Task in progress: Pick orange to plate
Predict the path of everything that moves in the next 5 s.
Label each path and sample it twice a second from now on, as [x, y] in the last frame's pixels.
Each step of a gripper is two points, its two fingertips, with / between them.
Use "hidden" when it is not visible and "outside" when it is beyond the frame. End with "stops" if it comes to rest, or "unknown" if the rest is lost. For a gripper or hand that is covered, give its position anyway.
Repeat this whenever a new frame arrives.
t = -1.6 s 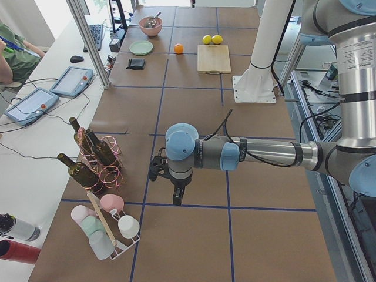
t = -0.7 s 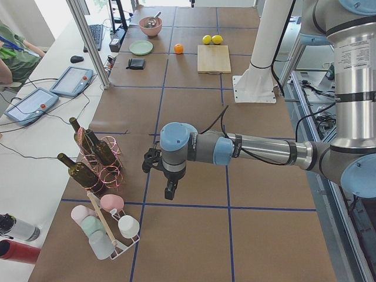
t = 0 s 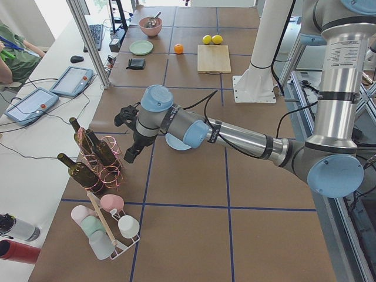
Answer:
light blue plate: [182, 137] [182, 137] [182, 137] [182, 137] [182, 137] [181, 137] [179, 134] [177, 117] [175, 100] [174, 87] [176, 86]
robot's left gripper: [131, 161]/[145, 146] [141, 155]/[153, 141] [164, 154]/[170, 138] [176, 153]/[176, 141] [178, 154]/[178, 146] [179, 153]/[179, 147] [179, 146]/[179, 146] [173, 121]/[173, 120] [171, 97]/[171, 96] [176, 96]/[176, 95] [180, 95]/[179, 94]

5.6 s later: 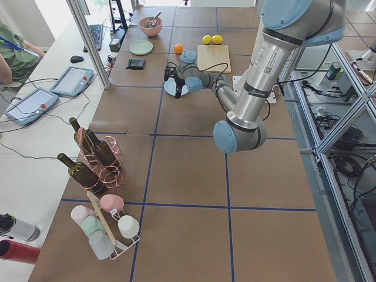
orange: [179, 49] [179, 49] [179, 49] [179, 49] [179, 49] [179, 49] [179, 49] [179, 49] [176, 55] [172, 63] [172, 71]
robot's left gripper: [176, 97]/[177, 88] [154, 119]/[162, 107] [145, 173]/[155, 157] [167, 207]/[174, 187] [170, 207]/[175, 186] [169, 206]/[175, 185] stops
robot's right gripper: [186, 6]/[184, 2] [186, 6]/[184, 3] [185, 7]/[182, 4] [183, 11]/[181, 7] [181, 29]/[179, 23] [181, 46]/[179, 40] [180, 50]/[178, 44] [180, 53]/[179, 46] [178, 54]/[177, 49] [172, 62]/[172, 56] [171, 78]/[172, 72]

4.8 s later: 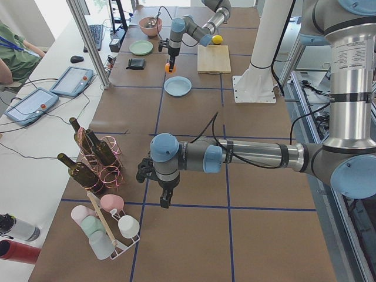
orange: [170, 68] [174, 77] [177, 85] stops
robot's right gripper: [170, 72]/[171, 66] [174, 84]/[175, 78] [177, 89]/[178, 81] [176, 88]/[177, 79] [167, 64]/[167, 56] [168, 24]/[164, 18] [176, 5]/outside [188, 5]/outside [192, 8]/[191, 3] stops

